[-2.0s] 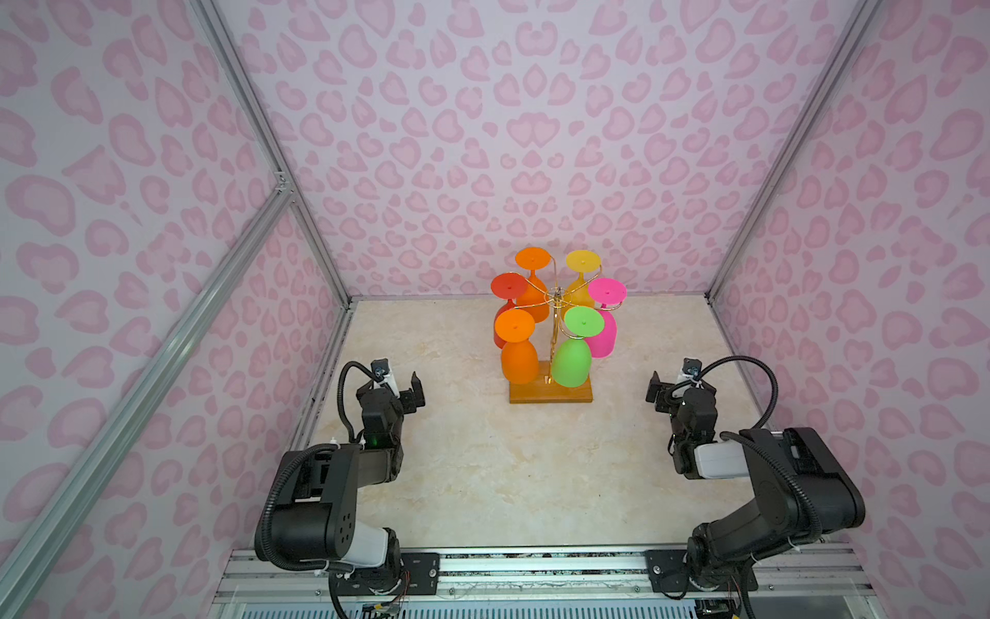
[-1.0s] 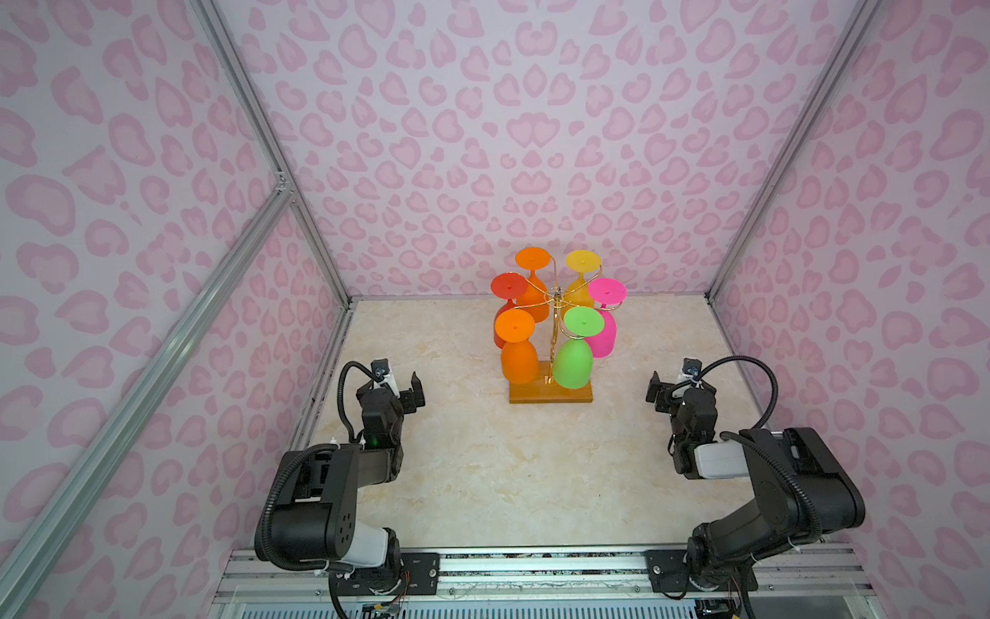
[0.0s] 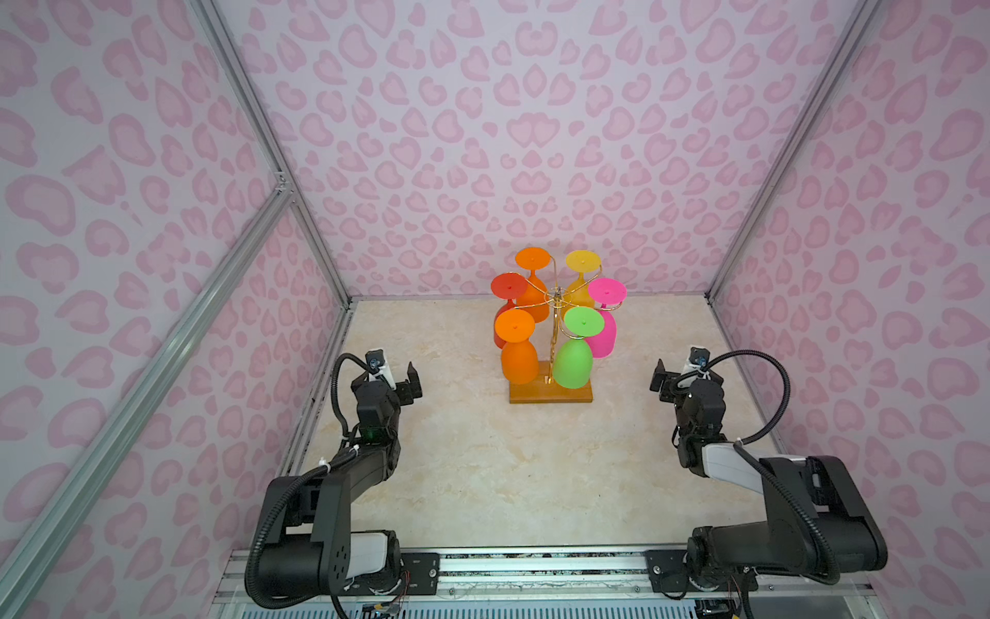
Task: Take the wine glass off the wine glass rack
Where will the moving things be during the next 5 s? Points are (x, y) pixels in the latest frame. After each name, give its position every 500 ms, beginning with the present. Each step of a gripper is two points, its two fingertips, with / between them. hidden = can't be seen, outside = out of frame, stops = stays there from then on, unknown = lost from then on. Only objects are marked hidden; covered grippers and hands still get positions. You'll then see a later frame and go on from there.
robot's left gripper: (371, 371)/(411, 365) (367, 343)/(408, 334) (401, 332)/(437, 329) (414, 332)/(448, 330) stops
robot's right gripper: (660, 362)/(701, 367) (667, 311)/(706, 319) (655, 253)/(675, 262) (620, 269)/(629, 277) (612, 276)/(618, 282) (614, 282)/(617, 285) (615, 284)/(617, 286) (617, 282)/(617, 282) (626, 279)/(626, 280) (628, 284)/(628, 284) (618, 289)/(618, 289)

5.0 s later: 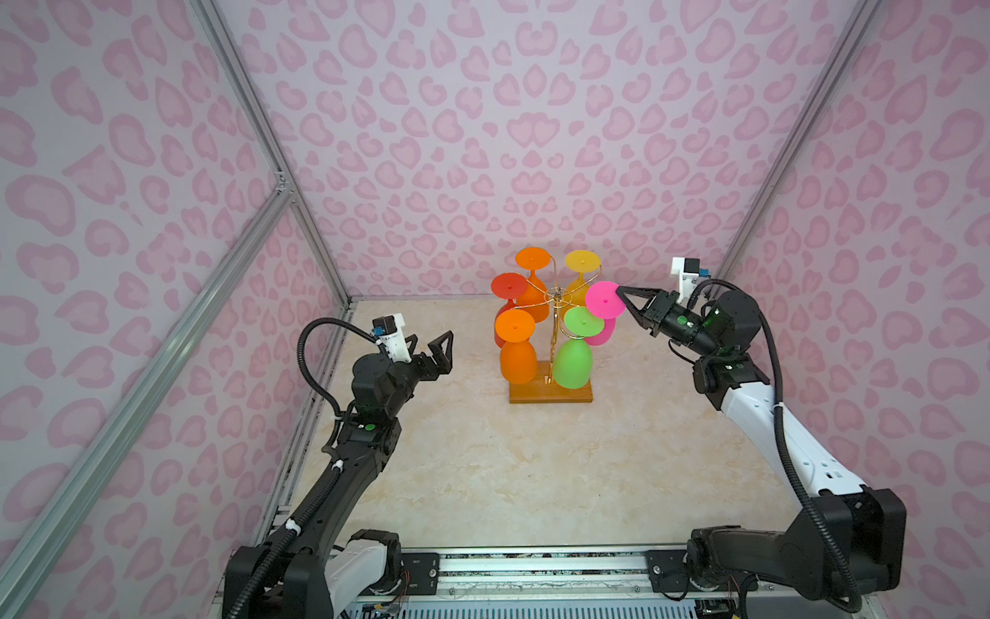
pink wine glass: (600, 316) (591, 305) (602, 296) (632, 283) (666, 263) (622, 251) (552, 256) (523, 271) (517, 274) (512, 279) (520, 292)
robot's left gripper: (417, 336)/(451, 334) (417, 338)/(451, 335) (416, 338)/(450, 335) (415, 339)/(450, 336) (416, 331)/(450, 330) (437, 303)/(465, 311) (469, 291)/(481, 310) (478, 284)/(480, 307) (492, 287)/(491, 301) (491, 300)/(491, 301) (498, 310)/(497, 312)
robot's right gripper: (618, 289)/(618, 289) (609, 279)/(609, 279) (619, 269)/(619, 270) (654, 262)/(654, 263) (700, 244)/(700, 244) (661, 235)/(661, 235) (603, 241)/(603, 241) (583, 251)/(583, 251) (577, 250)/(576, 250) (577, 246)/(575, 247) (615, 238)/(597, 242)

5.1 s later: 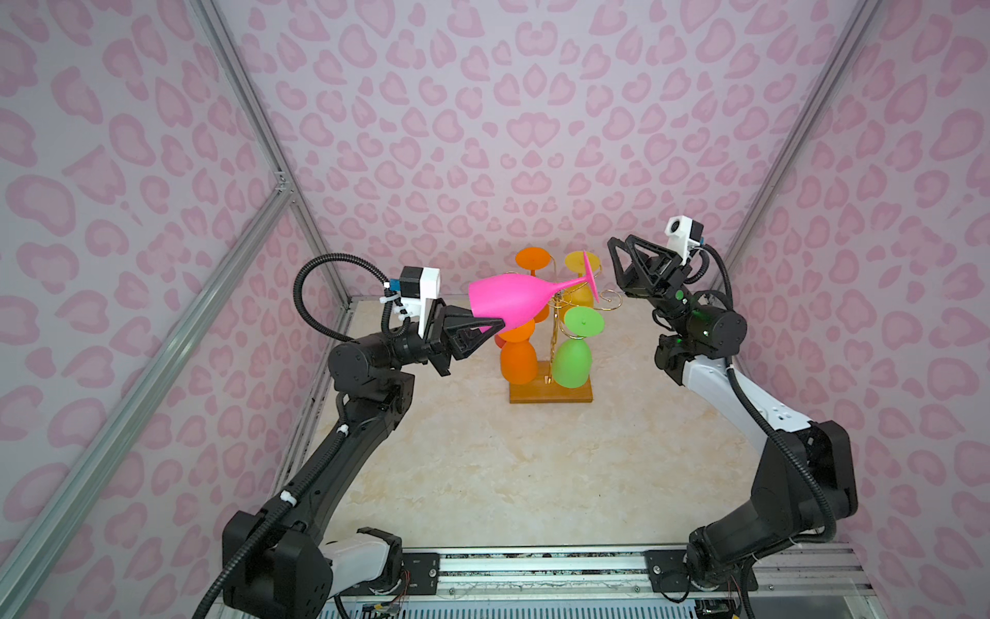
pink wine glass: (523, 296) (557, 337) (554, 386) (546, 425) (539, 442) stops
robot's left gripper: (503, 320)/(503, 322) (541, 357)/(542, 359) (549, 404)/(549, 406) (544, 444)/(545, 446) (540, 458)/(541, 460) (541, 455)/(541, 457) (540, 452)/(544, 461) (541, 439)/(547, 452) (494, 372)/(513, 396) (447, 323)/(496, 348) (450, 322)/(498, 347)
robot's right gripper: (628, 237)/(612, 240) (645, 255)/(647, 258) (670, 284)/(682, 291) (668, 291)/(681, 298) (666, 292)/(678, 300) (663, 294)/(675, 301) (661, 295)/(673, 303) (659, 294)/(671, 301) (627, 271)/(642, 276) (596, 256)/(613, 261) (583, 255)/(599, 260)

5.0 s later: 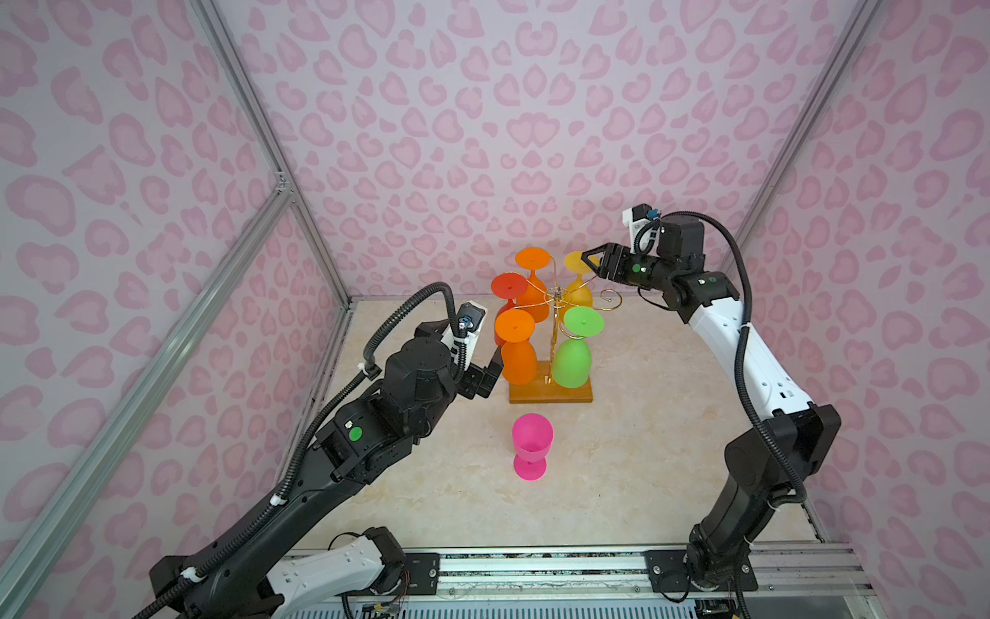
yellow wine glass: (580, 289) (582, 289) (588, 287) (592, 274) (595, 271) (596, 272) (595, 274) (582, 274) (574, 272) (572, 269) (568, 264)
robot's left gripper: (450, 322)/(498, 347) (452, 323)/(500, 349) (458, 325)/(504, 352) (460, 326)/(506, 354) (462, 328)/(508, 356) (465, 329)/(510, 357) stops
robot's right gripper: (583, 255)/(599, 260) (581, 256)/(594, 260) (583, 258)/(589, 260) (591, 256)/(592, 257) (598, 253)/(598, 253) (605, 254)/(605, 254) (601, 258)/(601, 258) (590, 255)/(590, 255) (581, 255)/(582, 255) (576, 254)/(577, 254) (569, 248)/(569, 248)

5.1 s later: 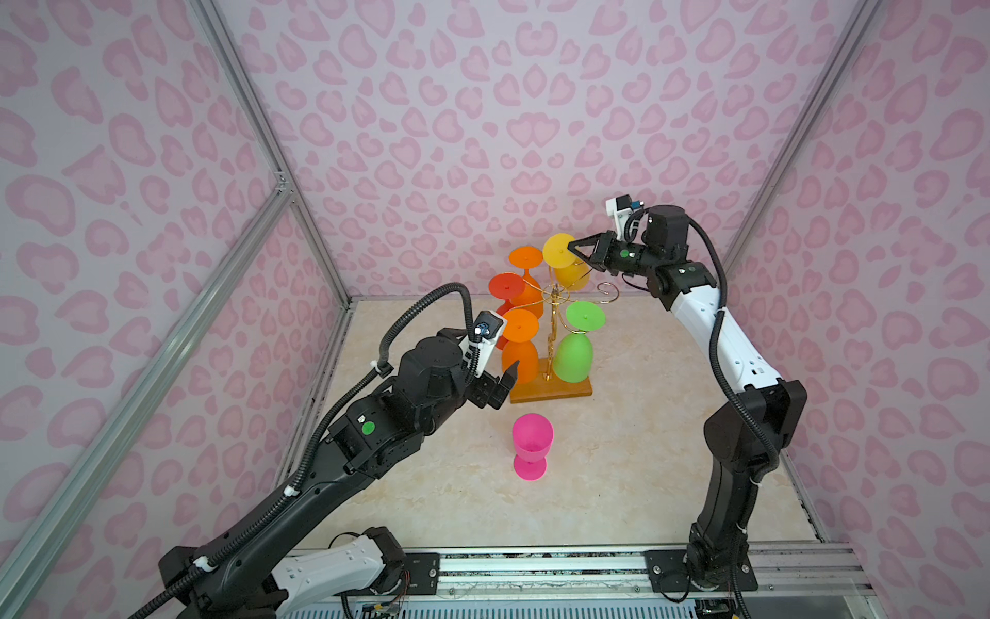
yellow wine glass: (568, 263) (581, 248) (594, 233) (596, 225) (560, 241) (537, 251) (530, 254) (525, 258) (520, 266) (532, 275) (556, 302)
robot's left gripper: (472, 332)/(516, 361) (468, 333)/(512, 363) (468, 321)/(514, 353) (481, 288)/(513, 312) (499, 270)/(508, 288) (502, 263)/(500, 276) (502, 263)/(498, 272) (500, 266)/(498, 270) (498, 276)/(498, 277) (509, 290)/(508, 291) (527, 314)/(527, 316)
robot's right gripper: (568, 246)/(569, 246) (590, 228)/(590, 229) (632, 206)/(632, 206) (628, 226)/(628, 226) (596, 242)/(596, 242) (583, 251)/(583, 251) (582, 250)/(581, 250) (585, 244)/(584, 244) (591, 239)/(585, 241) (623, 231)/(610, 234) (654, 239)/(645, 241)

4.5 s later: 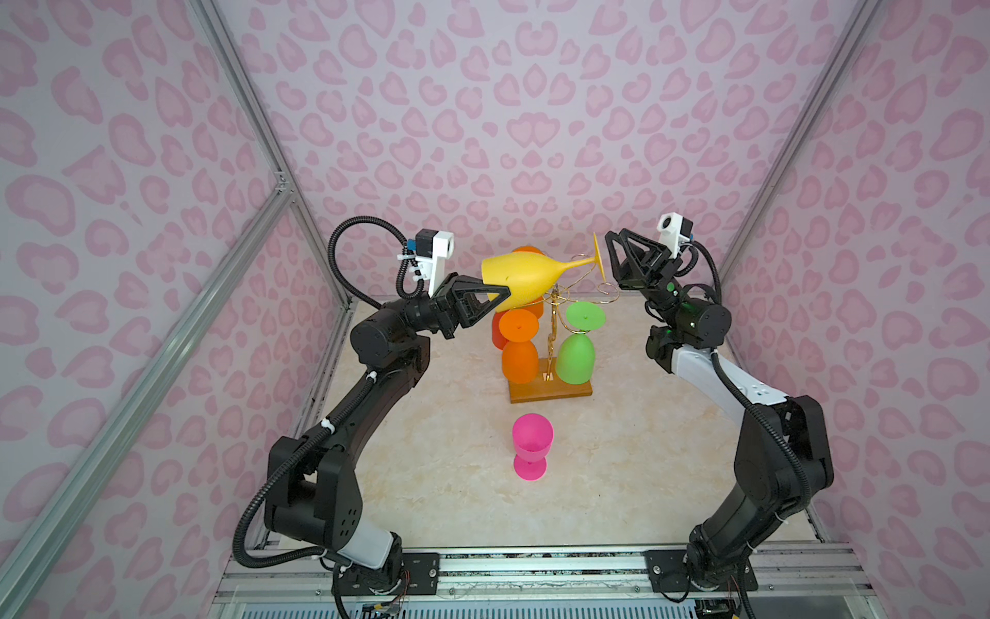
yellow wine glass: (532, 275) (556, 302) (581, 336) (596, 380) (596, 405) hidden (580, 433) stops
robot's left gripper: (509, 290)/(508, 291) (527, 314)/(527, 316) (567, 354)/(568, 356) (591, 394)/(592, 396) (601, 429)/(602, 432) (590, 442)/(591, 444) (585, 449)/(586, 452) (584, 454)/(585, 456) (582, 448)/(585, 458) (586, 422)/(590, 438) (572, 371)/(581, 390)
robot's right gripper: (623, 231)/(610, 234) (654, 239)/(645, 241) (673, 261)/(677, 265) (685, 283)/(691, 289) (686, 290)/(693, 296) (684, 295)/(690, 301) (681, 297)/(686, 304) (681, 298)/(686, 304) (680, 298)/(685, 305) (680, 296)/(686, 303) (646, 294)/(654, 301)

